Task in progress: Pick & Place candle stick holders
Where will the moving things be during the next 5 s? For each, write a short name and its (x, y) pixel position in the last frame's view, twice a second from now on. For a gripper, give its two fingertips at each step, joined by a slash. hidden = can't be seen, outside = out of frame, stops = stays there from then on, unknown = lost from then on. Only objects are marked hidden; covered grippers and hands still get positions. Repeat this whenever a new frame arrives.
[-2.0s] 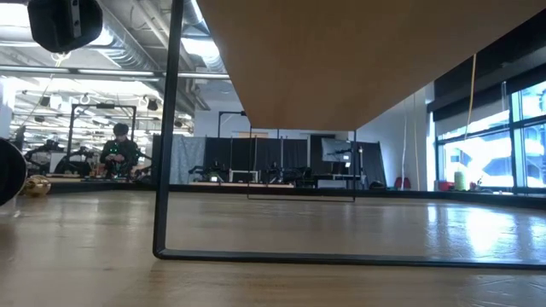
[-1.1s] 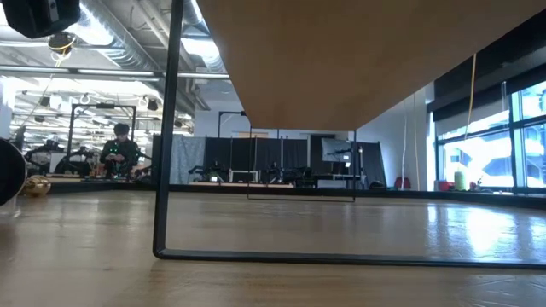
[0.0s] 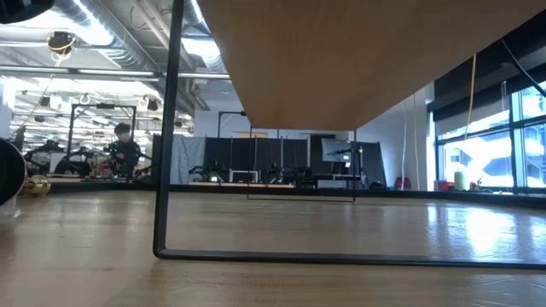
robot's right gripper: (406, 40)/(392, 61) (388, 46)/(377, 63) (398, 44)/(381, 65) (385, 53)/(372, 65) (378, 56)/(368, 65) (379, 52)/(369, 63) (351, 17)/(346, 37) (352, 10)/(347, 33) outside outside outside

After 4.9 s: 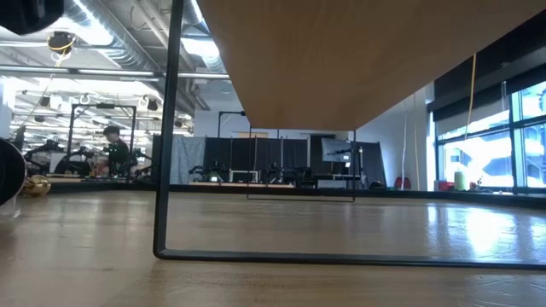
robot's left gripper: outside (175, 27)/(175, 26) (178, 31)/(178, 31) (180, 30)/(181, 29) (190, 33)/(190, 33) (200, 44)/(200, 44) (205, 45)/(205, 45) (207, 43)/(207, 42) (207, 43)/(207, 43) (209, 40)/(209, 39) (206, 31)/(206, 31)
robot's right gripper: outside outside outside outside outside (437, 2)/(437, 3) (413, 23)/(413, 23) (386, 30)/(385, 30) (380, 47)/(379, 47) (393, 21)/(393, 21) (421, 17)/(421, 17)

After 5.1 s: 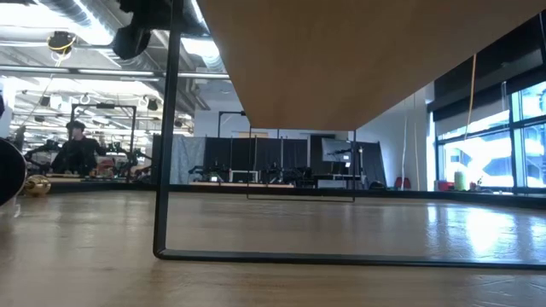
gold candlestick holder with black base: (15, 177) (15, 177) (15, 177) (15, 177) (15, 177) (19, 177) (41, 177) (49, 178) (58, 178) (135, 140) (191, 89)
robot's left gripper: (200, 35)/(200, 35) (92, 107)/(92, 107) (50, 114)/(50, 114) (18, 152)/(34, 151) outside/(29, 167) outside/(34, 184) (23, 191)/(52, 193) (53, 193)/(61, 193) (72, 191)/(74, 191) (154, 135)/(156, 134) (194, 64)/(195, 64)
robot's right gripper: (440, 28)/(440, 29) (502, 38)/(503, 39) (492, 39)/(492, 40) (467, 48)/(467, 49) (464, 48)/(464, 49) (464, 48)/(464, 49) (464, 48)/(465, 49) (464, 48)/(464, 49) (461, 48)/(462, 48) stops

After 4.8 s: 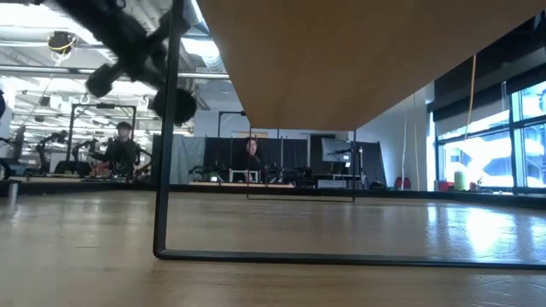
gold candlestick holder with black base: (175, 104) (214, 66) (230, 64) hidden hidden hidden hidden hidden hidden hidden hidden
robot's left gripper: (176, 90)/(177, 89) (218, 31)/(219, 30) (247, 29)/(247, 28) (256, 38)/(256, 37) (270, 53)/(269, 53) (277, 57)/(277, 56) (280, 71)/(280, 70) stops
robot's right gripper: (460, 46)/(460, 47) (459, 46)/(460, 47) (444, 55)/(444, 56) (448, 68)/(449, 68) (446, 68)/(447, 68) (440, 67)/(441, 67) stops

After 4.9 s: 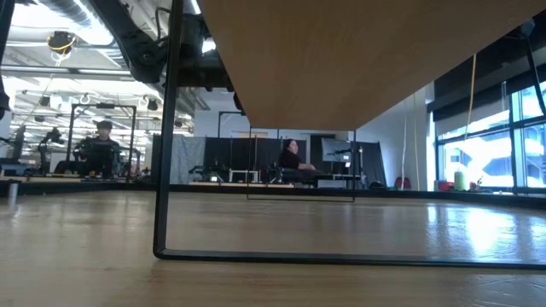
robot's left gripper: (280, 73)/(280, 71) (281, 75)/(280, 70) (283, 76)/(281, 63) (279, 82)/(276, 65) (243, 99)/(244, 83) (212, 118)/(212, 95) (201, 104)/(206, 67) (126, 62)/(143, 3) outside outside outside
robot's right gripper: (438, 66)/(439, 66) (438, 66)/(439, 66) (439, 66)/(440, 67) (439, 66)/(440, 67) (439, 66)/(440, 66) (443, 67)/(444, 67) (453, 67)/(454, 68) (443, 67)/(444, 67) (442, 67)/(443, 67) stops

